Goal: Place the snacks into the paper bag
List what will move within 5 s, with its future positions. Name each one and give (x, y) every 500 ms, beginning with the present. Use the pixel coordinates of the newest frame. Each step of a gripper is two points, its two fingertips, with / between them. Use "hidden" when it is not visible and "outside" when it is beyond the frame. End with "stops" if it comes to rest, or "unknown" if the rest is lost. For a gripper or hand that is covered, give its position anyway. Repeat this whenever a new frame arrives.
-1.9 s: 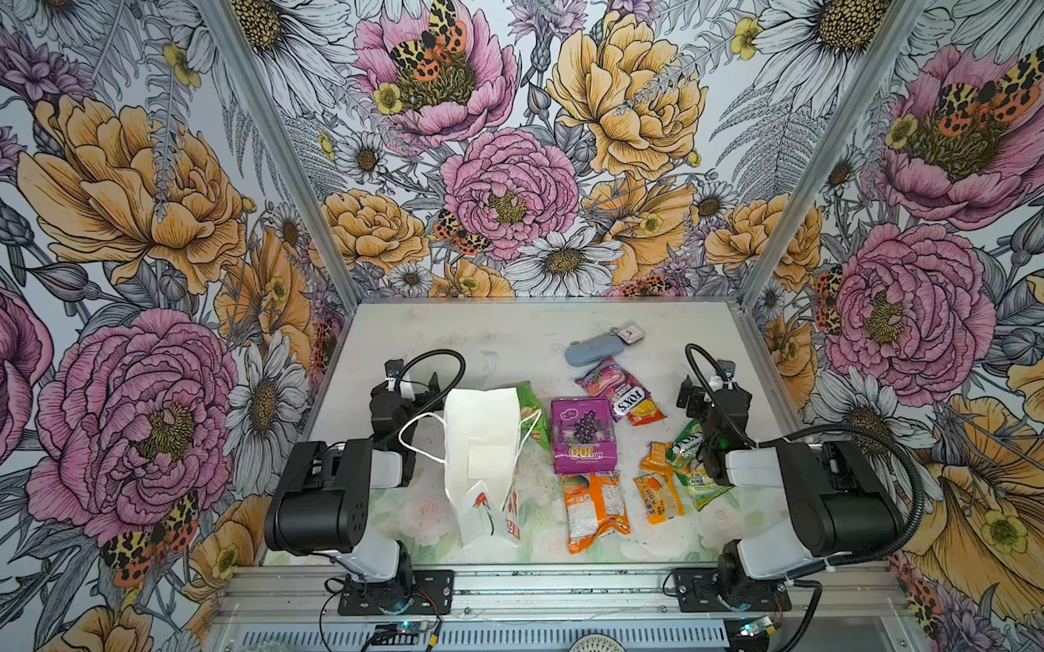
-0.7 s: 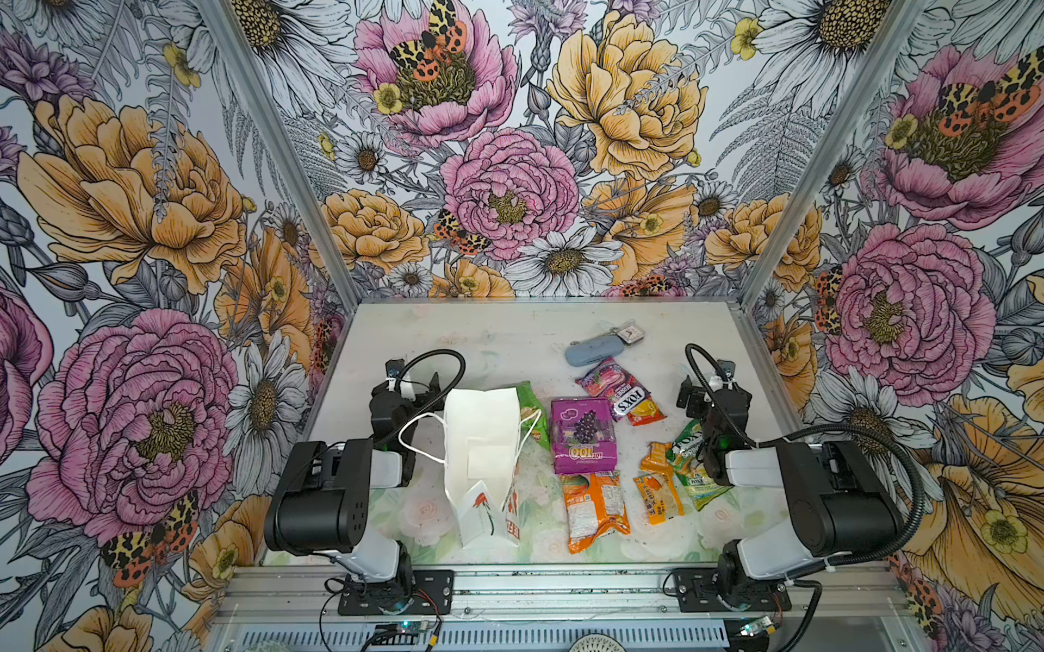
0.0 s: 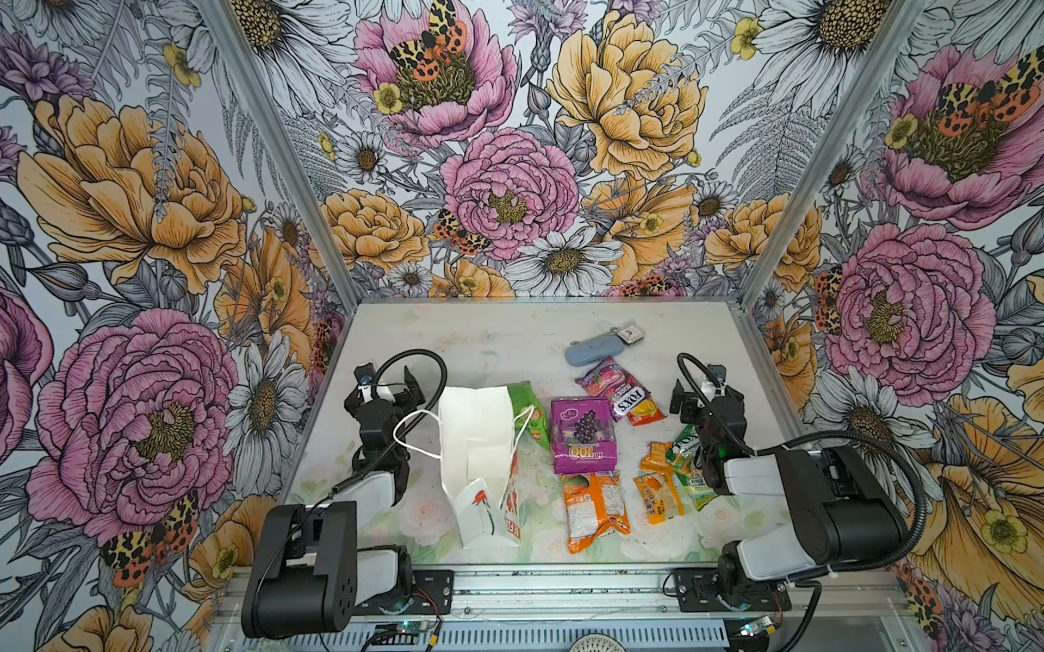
white paper bag: (480, 463) (480, 461) (480, 461) (480, 461) (480, 461) (480, 461) (478, 461) (476, 461) (455, 445) (410, 421) (405, 422)
robot's left gripper: (364, 383)/(406, 370) (347, 364)/(385, 341) (328, 373)/(348, 337) (342, 359)/(381, 331) (403, 406)/(439, 396) (431, 430)/(471, 425) (421, 431)/(459, 427) (423, 448)/(448, 448) (431, 433)/(431, 433) (368, 385)/(368, 385) (386, 391)/(386, 391)
robot's right gripper: (680, 382)/(722, 386) (693, 372)/(738, 379) (733, 357)/(777, 379) (728, 370)/(771, 391) (711, 375)/(751, 394) (710, 374)/(746, 394) (704, 383)/(741, 402) (703, 384)/(739, 403) (696, 390)/(731, 410) (675, 399)/(707, 418) (583, 396)/(614, 404)

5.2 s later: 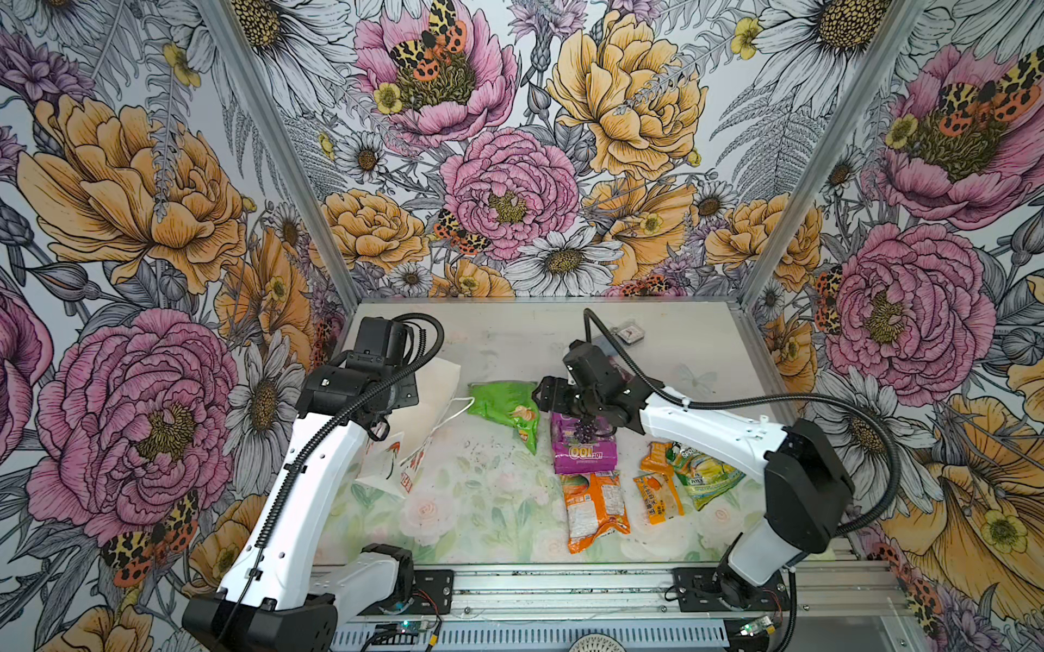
white paper bag: (408, 424) (411, 421) (412, 420) (418, 419) (419, 414) (428, 395) (444, 370) (451, 372) (476, 376) (488, 381) (495, 394)
green chips bag: (504, 411) (504, 411) (503, 411) (501, 411) (525, 396) (548, 353) (537, 335) (525, 342) (513, 324) (517, 329) (523, 327)
robot's left gripper: (391, 388)/(391, 388) (389, 390)/(389, 390) (392, 388)/(392, 388) (398, 387)/(398, 387) (401, 384)/(401, 384) (411, 374)/(411, 374) (417, 342)/(417, 342) (431, 342)/(431, 342) (453, 343)/(453, 343) (466, 343)/(466, 343) (480, 353)/(480, 353)
robot's right gripper: (535, 394)/(564, 401) (522, 392)/(546, 401) (514, 393)/(535, 402) (513, 401)/(517, 404) (531, 373)/(533, 373) (564, 343)/(566, 343) (550, 325)/(552, 325) (544, 328)/(546, 328) (530, 309)/(532, 310) stops

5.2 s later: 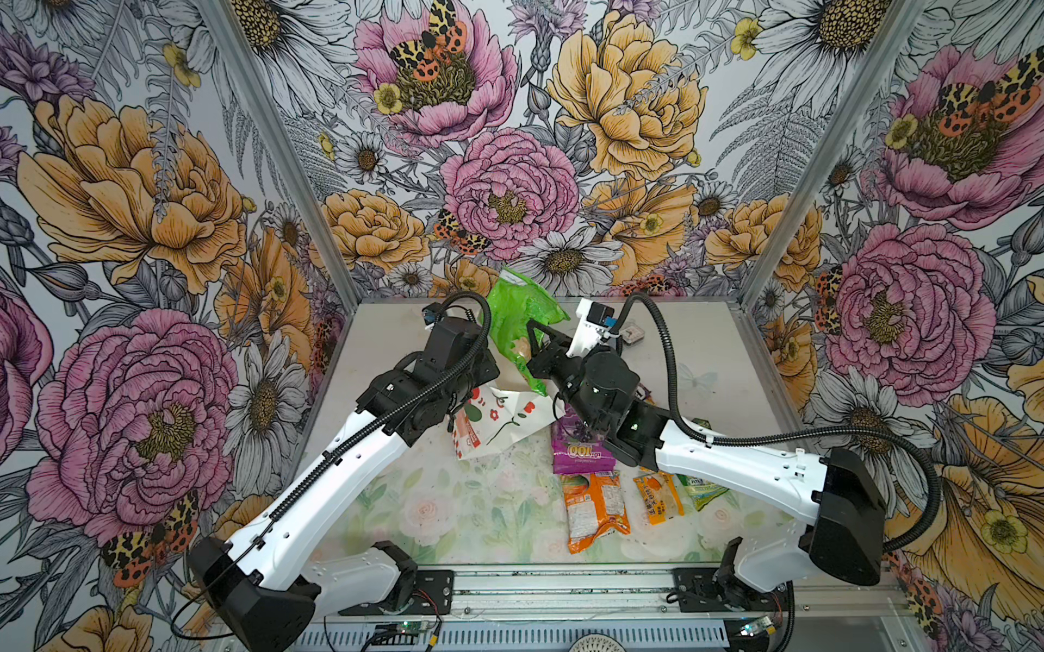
green chips bag: (525, 326) (531, 323) (542, 330) (554, 339) (562, 342) (551, 348) (526, 359) (523, 366) (525, 378) (531, 393) (532, 392)
robot's left gripper: (482, 355)/(482, 355) (488, 358)/(488, 358) (479, 355)/(479, 355) (487, 358)/(487, 358) (481, 355)/(481, 355) (482, 352)/(482, 352) (486, 350)/(486, 350) (490, 349)/(490, 349) (486, 345)/(486, 345) (505, 354)/(505, 354) (518, 368)/(518, 368)
robot's right gripper: (532, 322)/(534, 322) (543, 316)/(545, 316) (537, 348)/(539, 348) (560, 356)/(563, 357) (572, 358)/(575, 358) (559, 359)/(562, 359) (541, 372)/(544, 371) (536, 378)/(539, 378) (529, 400)/(531, 399) (541, 389)/(544, 389) (549, 378)/(552, 379)

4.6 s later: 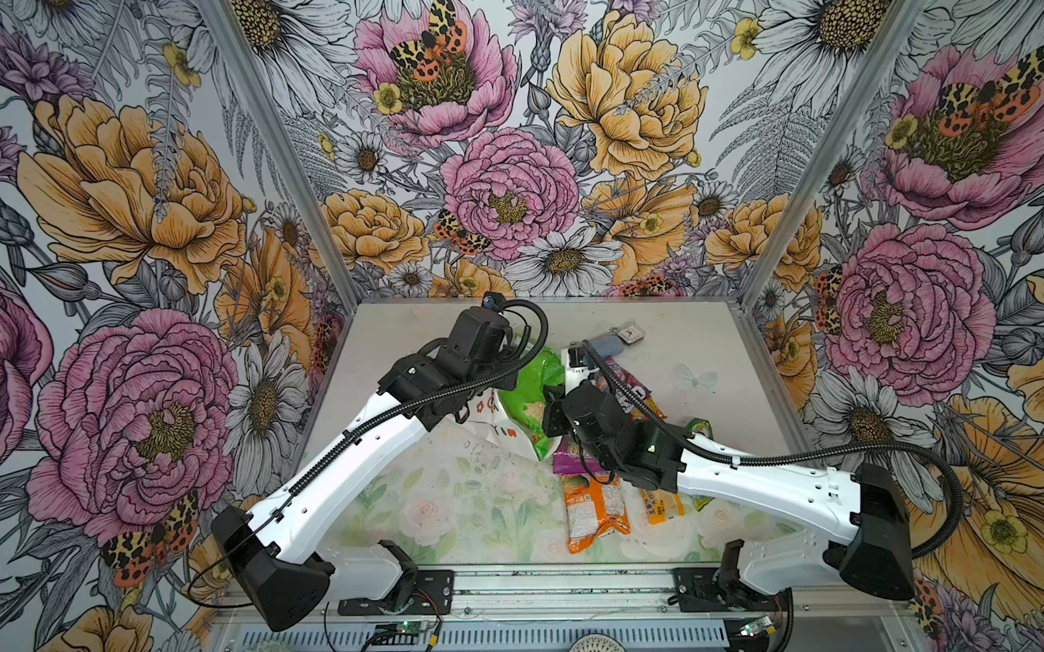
white paper bag: (507, 403) (514, 403) (507, 393) (498, 389) (459, 388) (447, 391) (437, 386) stops
green chips bag: (532, 396) (532, 391) (533, 388) (516, 385) (461, 390) (442, 393) stops
purple grape candy bag: (584, 435) (584, 435) (584, 435) (584, 435) (584, 435) (584, 435) (584, 435) (555, 427) (549, 424) stops
robot's left gripper: (506, 355)/(506, 355) (519, 367)/(519, 367) (511, 362)/(511, 362) (488, 358)/(488, 358) (439, 352)/(439, 352) (428, 368)/(428, 368) (417, 358)/(417, 358) stops
robot's right gripper: (546, 388)/(549, 388) (541, 380)/(543, 380) (540, 372)/(543, 373) (525, 370)/(544, 374) (535, 349)/(557, 348) (620, 383)/(646, 390) (608, 423)/(639, 443) (541, 437)/(573, 452) (529, 427)/(561, 437) (563, 388)/(593, 397) (559, 409)/(580, 413)

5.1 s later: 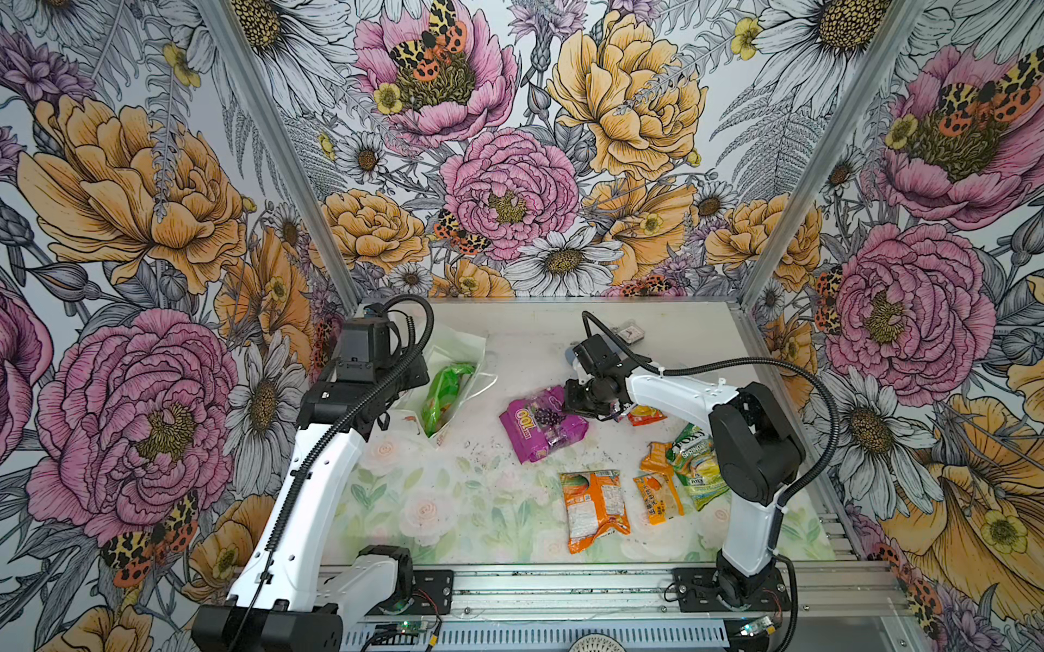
white paper bag: (439, 381) (436, 379) (433, 379) (435, 385) (438, 391) (447, 389) (456, 389) (468, 395) (475, 389) (490, 387) (509, 385)
green chips bag: (442, 396) (441, 393) (437, 391) (435, 390) (435, 389) (445, 387) (457, 387) (476, 388) (484, 381) (495, 381) (517, 384)
purple grape candy bag: (543, 424) (552, 427) (573, 424) (589, 416) (603, 408) (602, 388) (582, 355) (541, 335) (524, 347) (518, 356) (528, 354)
robot's left gripper: (415, 360)/(415, 360) (414, 360)/(414, 360) (408, 360)/(408, 360) (402, 351)/(402, 351) (417, 355)/(417, 355) (436, 350)/(436, 350) (446, 348)/(446, 348) (466, 347)/(466, 347) (471, 338)/(471, 338) (479, 341)/(479, 341) (503, 351)/(503, 351)
robot's right gripper: (563, 410)/(571, 411) (570, 409)/(573, 410) (589, 407)/(590, 407) (608, 400)/(609, 400) (613, 400)/(613, 400) (619, 388)/(619, 388) (605, 343)/(605, 343) (563, 320)/(564, 321) (544, 338)/(544, 339) (533, 349)/(533, 349) (536, 345)/(536, 345)

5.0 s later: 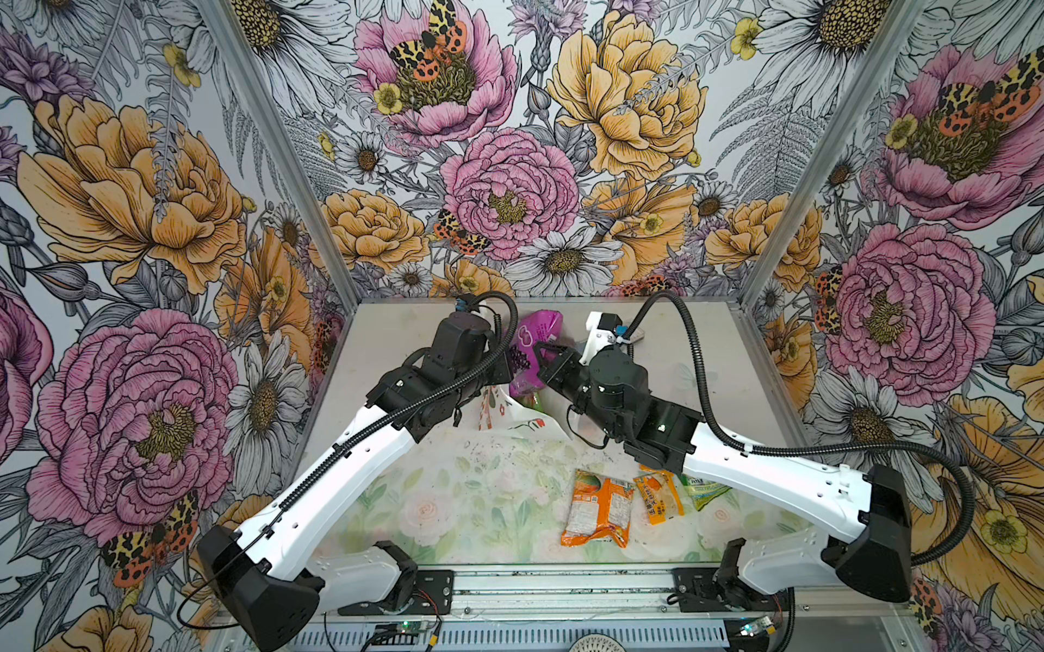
green chips bag: (519, 385) (516, 383) hidden hidden hidden (514, 378) (517, 383) (512, 382) (504, 380) (503, 384) (495, 379)
purple grape candy bag: (528, 354) (524, 366) (516, 375) (514, 375) (506, 378) (502, 382) (502, 386) (498, 388) (489, 389) stops
robot's left gripper: (505, 351)/(505, 351) (516, 355)/(516, 355) (516, 357)/(516, 357) (512, 357)/(512, 357) (503, 357)/(503, 357) (499, 356)/(499, 356) (486, 353)/(486, 353) (476, 352)/(476, 352) (468, 355)/(468, 355) (460, 361)/(460, 361) (456, 362)/(456, 362)
robot's right gripper: (535, 345)/(535, 346) (535, 359)/(535, 359) (517, 374)/(518, 375) (520, 371)/(520, 371) (502, 371)/(502, 372) (497, 366)/(508, 374) (504, 343)/(523, 355) (554, 323)/(575, 332) (621, 373)/(644, 382) (625, 426)/(650, 439) (631, 461)/(657, 478)

